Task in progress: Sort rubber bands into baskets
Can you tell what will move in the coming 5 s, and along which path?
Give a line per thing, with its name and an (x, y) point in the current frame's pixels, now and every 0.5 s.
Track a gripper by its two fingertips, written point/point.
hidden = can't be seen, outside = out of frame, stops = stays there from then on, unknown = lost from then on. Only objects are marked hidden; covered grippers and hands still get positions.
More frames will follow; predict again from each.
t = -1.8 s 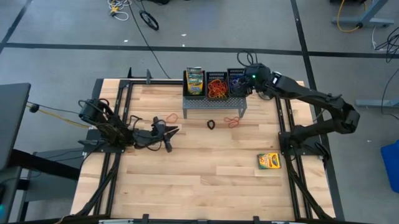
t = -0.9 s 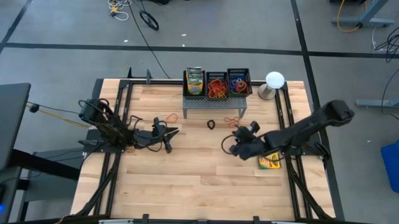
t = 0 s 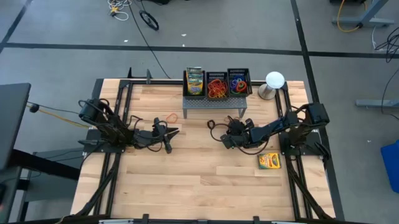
red rubber band: (232, 122) (232, 122) (229, 123) (222, 122) (216, 106) (214, 86) stops
robot's left gripper: (178, 129)/(179, 131) (178, 129)/(179, 131) (178, 129)/(179, 131) (179, 129)/(179, 131) (178, 129)/(179, 131) (178, 129)/(179, 131) (178, 129)/(179, 132) (180, 136)/(181, 138) (189, 154)/(189, 157) (195, 158)/(194, 161) (195, 159)/(195, 161)
robot's right gripper: (228, 126)/(232, 123) (228, 124)/(232, 122) (226, 130)/(226, 130) (217, 131)/(217, 131) (214, 91)/(214, 91) (217, 73)/(217, 73) (215, 80)/(220, 76) (223, 113)/(223, 112) (234, 156)/(234, 155) (256, 175)/(256, 175) (280, 163)/(280, 163)

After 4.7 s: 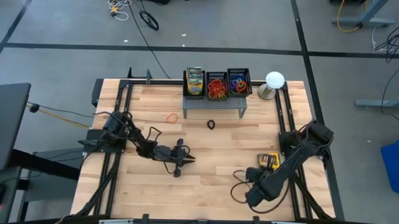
yellow crayon box: (269, 161) (262, 160) (255, 160) (251, 161) (239, 165) (243, 164) (243, 164) (242, 164) (240, 163) (237, 162) (236, 161)
robot's right gripper: (265, 171)/(265, 171) (279, 163)/(279, 163) (252, 165)/(252, 165) (263, 157)/(264, 156) (245, 160)/(247, 157) (250, 161)/(253, 159) (256, 166)/(259, 164) (252, 168)/(255, 166) (250, 169)/(253, 167) (248, 167)/(250, 165) (247, 163)/(247, 163)

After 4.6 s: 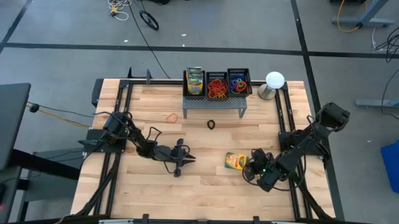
yellow crayon box: (236, 161) (236, 161) (235, 160) (232, 160) (224, 156) (207, 134) (204, 146) (201, 147) (198, 146) (194, 144) (190, 142)
robot's left gripper: (196, 158)/(195, 161) (196, 158)/(195, 161) (195, 158)/(195, 161) (195, 158)/(195, 161) (195, 156)/(195, 158) (185, 147)/(185, 150) (186, 142)/(187, 151) (200, 140)/(202, 153) (201, 143)/(202, 151) (194, 143)/(194, 148) (190, 139)/(190, 145)
robot's right gripper: (247, 166)/(249, 164) (247, 164)/(248, 163) (244, 163)/(247, 162) (242, 162)/(244, 161) (235, 156)/(235, 156) (217, 136)/(217, 136) (213, 139)/(213, 139) (212, 144)/(212, 144) (210, 145)/(210, 145) (209, 141)/(210, 134) (198, 146)/(198, 133)

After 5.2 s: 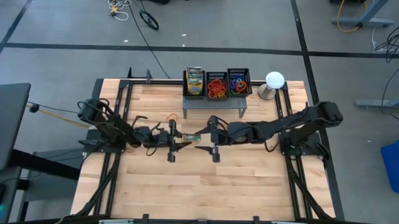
yellow crayon box: (191, 138) (192, 135) (193, 114) (194, 103) (194, 91) stops
robot's left gripper: (191, 136)/(191, 142) (192, 132)/(192, 138) (176, 117)/(178, 128) (172, 117)/(174, 127) (172, 117)/(174, 127) (172, 118)/(175, 128) (173, 124)/(175, 129) (175, 131)/(176, 132) (171, 122)/(173, 126) (171, 121)/(172, 125) (174, 128)/(174, 128)
robot's right gripper: (195, 147)/(195, 134) (192, 139)/(192, 133) (192, 118)/(193, 113) (195, 93)/(195, 88) (194, 91)/(194, 86) (192, 88)/(195, 79) (197, 108)/(198, 106) (210, 144)/(210, 143) (218, 160)/(218, 160) stops

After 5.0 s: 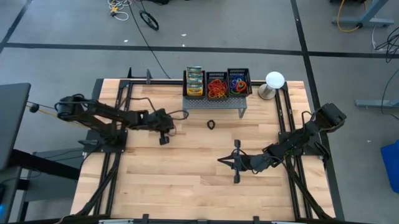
orange rubber band: (172, 118) (172, 118) hidden (172, 120) (173, 121) (178, 129) (183, 137) (188, 145) (196, 139) (214, 116) (226, 90)
robot's left gripper: (174, 128)/(174, 128) (173, 122)/(174, 125) (172, 118)/(173, 123) (172, 119)/(172, 123) (172, 124)/(172, 124) (183, 148)/(183, 148) (189, 150)/(189, 151) (189, 150)/(189, 150) (184, 139)/(183, 146) (177, 130)/(178, 136) (171, 113)/(172, 118)
robot's right gripper: (218, 160)/(218, 160) (218, 161)/(218, 161) (218, 161)/(218, 161) (218, 161)/(218, 161) (218, 161)/(218, 161) (214, 159)/(215, 158) (194, 153)/(195, 147) (190, 143)/(190, 142) (193, 140)/(193, 139) (216, 115)/(216, 115) (226, 83)/(226, 83)

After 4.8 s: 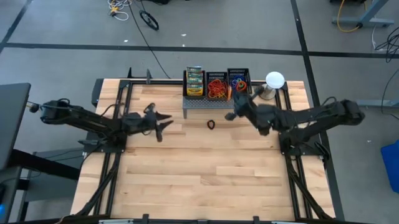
orange rubber band: (229, 92) (220, 88) (217, 85) stops
black hair tie: (211, 124) (211, 124) (211, 124) (211, 124) (211, 124) (211, 124) (211, 124) (211, 124) (211, 125) (220, 118) (241, 85)
robot's right gripper: (231, 89)/(231, 89) (221, 82)/(221, 82) (218, 83)/(221, 80) (222, 80)/(230, 75) (221, 81)/(229, 76) (216, 123)/(216, 122) (216, 129)/(217, 128) (212, 123)/(218, 120) (213, 126)/(214, 125) (221, 119)/(221, 118) (243, 80)/(243, 80)

